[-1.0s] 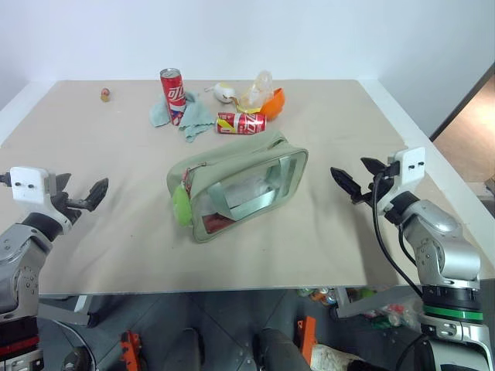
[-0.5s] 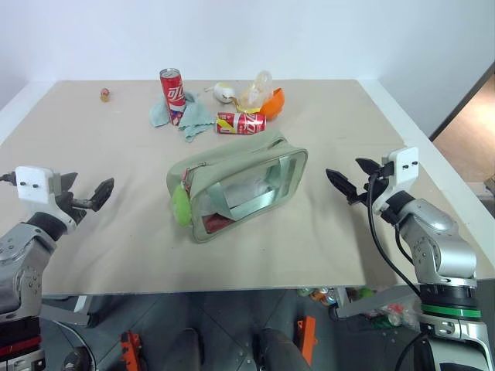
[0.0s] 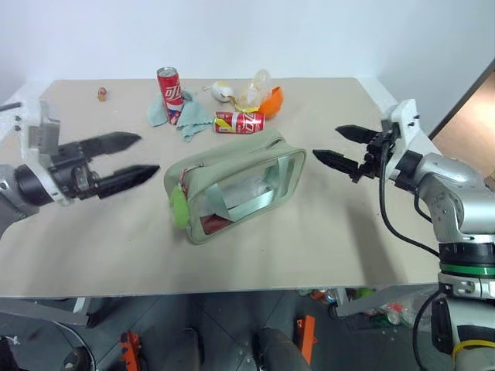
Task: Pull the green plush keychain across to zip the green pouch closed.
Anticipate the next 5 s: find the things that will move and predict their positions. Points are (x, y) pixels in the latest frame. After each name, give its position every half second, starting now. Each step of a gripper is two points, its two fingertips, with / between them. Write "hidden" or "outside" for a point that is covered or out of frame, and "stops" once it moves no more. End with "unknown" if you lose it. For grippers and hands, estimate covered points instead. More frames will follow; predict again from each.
green plush ring keychain: (179, 206) (180, 206) (169, 195) (161, 199) (160, 195) (158, 188) (171, 147) (217, 151) (207, 154) stops
left gripper: (142, 138)/(160, 167) (179, 160)/(193, 192) (166, 165)/(183, 193) (145, 172)/(165, 190) (150, 180)/(167, 196) (156, 185)/(165, 195) (166, 148)/(172, 155) (210, 156)/(219, 166) (181, 159)/(196, 187) (149, 180)/(170, 196) (171, 183)/(177, 187)
right gripper: (335, 129)/(312, 151) (295, 145)/(282, 170) (294, 163)/(286, 172) (293, 177)/(285, 185) (293, 177)/(286, 185) (294, 178)/(287, 185) (295, 175)/(288, 183) (295, 175)/(288, 182) (293, 174)/(285, 182) (291, 173)/(283, 181) (281, 165)/(274, 179)

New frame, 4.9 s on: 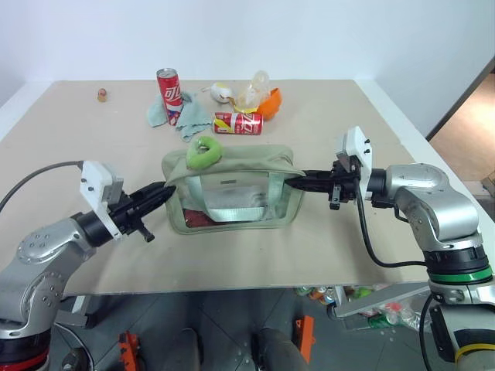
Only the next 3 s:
green pouch with clear window: (232, 189) (235, 190) (240, 191) (241, 191) (244, 187) (244, 181) (241, 178)
green plush ring keychain: (204, 153) (206, 154) (211, 155) (214, 156) (253, 119) (300, 150) (319, 196)
left gripper: (170, 183)/(176, 187) (173, 182)/(180, 185) (178, 182)/(184, 185) (179, 182)/(186, 185) (180, 177)/(186, 179) (178, 170)/(184, 172) (176, 165)/(182, 168)
right gripper: (291, 173)/(284, 181) (239, 134)/(234, 172) (202, 138)/(198, 174) (200, 157)/(198, 169) (241, 116)/(240, 123) (291, 142)/(289, 148) (311, 182)/(309, 187)

